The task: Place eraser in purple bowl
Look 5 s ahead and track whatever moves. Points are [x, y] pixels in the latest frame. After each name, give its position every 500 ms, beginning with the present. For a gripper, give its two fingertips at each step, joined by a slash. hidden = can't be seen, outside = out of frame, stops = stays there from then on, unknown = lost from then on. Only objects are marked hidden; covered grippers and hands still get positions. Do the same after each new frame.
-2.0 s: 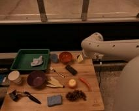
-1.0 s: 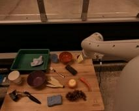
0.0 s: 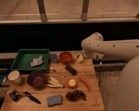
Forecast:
robot's right gripper: [79, 62]/[93, 58] [78, 61]/[90, 55] [71, 59]/[80, 52] [69, 62]/[78, 55] [67, 66]/[76, 60] [65, 68]/[74, 60] [64, 71]/[72, 63] [65, 73]/[73, 67] [67, 73]/[73, 68] [69, 71]/[71, 69] [69, 70]/[70, 70]

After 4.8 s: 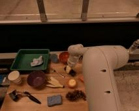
black rectangular eraser: [70, 71] [70, 66] [66, 61] [58, 60] [51, 61] [51, 61] [44, 65] [37, 70] [35, 72] stops
robot's right gripper: [69, 71]/[70, 70] [70, 66]/[71, 65] [67, 61]/[67, 60] [57, 58]/[57, 58] [49, 61]/[50, 60] [50, 61]/[50, 60] [43, 65]/[43, 64] [36, 70]/[36, 70] [33, 75]/[33, 74] [33, 76]/[34, 71] [33, 76]/[34, 71]

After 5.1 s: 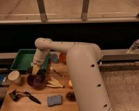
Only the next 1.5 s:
robot's right gripper: [33, 76]/[34, 71] [33, 76]/[34, 71] [33, 77]/[34, 70] [33, 78]/[35, 68]

